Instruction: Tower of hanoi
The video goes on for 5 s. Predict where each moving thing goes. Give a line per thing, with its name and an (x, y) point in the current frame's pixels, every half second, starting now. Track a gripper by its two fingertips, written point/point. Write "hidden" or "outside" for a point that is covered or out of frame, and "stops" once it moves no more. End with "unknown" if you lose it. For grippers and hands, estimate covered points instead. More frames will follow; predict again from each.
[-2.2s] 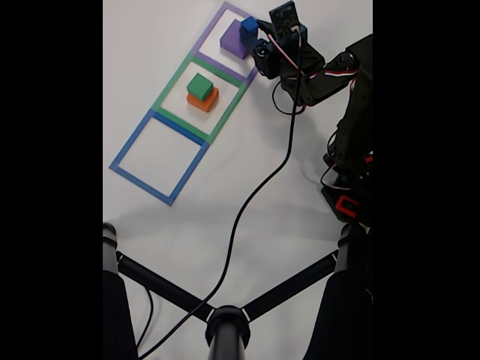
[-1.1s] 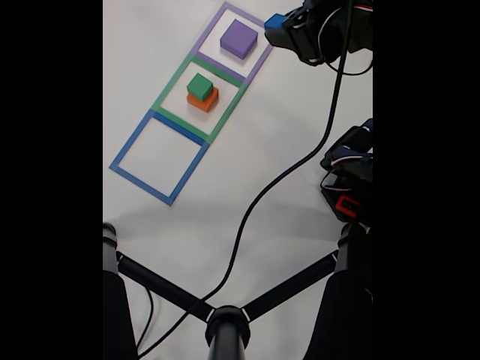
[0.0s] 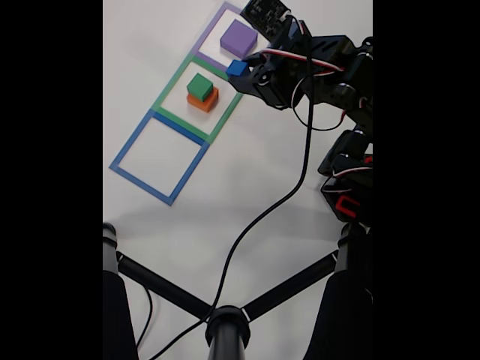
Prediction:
small blue cube: (238, 71) (211, 74) (205, 74) (202, 77) stops
black robot gripper: (229, 79)/(245, 61) (204, 81)/(217, 65) (198, 81)/(211, 65) (195, 83)/(207, 68) (193, 83)/(205, 68) (190, 87)/(203, 69) (187, 74)/(201, 55) (239, 45)/(249, 33) (298, 20)/(307, 13) (286, 31)/(309, 18) (257, 47)/(290, 30)

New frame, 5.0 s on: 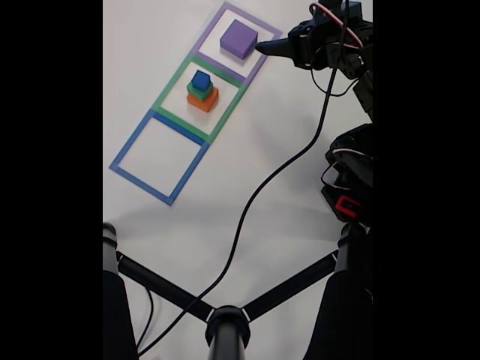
large purple block: (239, 39) (239, 39) (239, 39) (239, 39) (239, 39) (240, 37) (241, 35) (244, 17) (267, 12) (263, 33) (259, 77)
black robot gripper: (257, 47)/(290, 30) (242, 50)/(281, 28) (229, 53)/(272, 26) (227, 55)/(270, 27) (221, 59)/(261, 30) (224, 50)/(258, 27) (226, 43)/(255, 25) (227, 26)/(259, 8) (253, 24)/(284, 2) (247, 52)/(283, 11) (245, 103)/(269, 49)

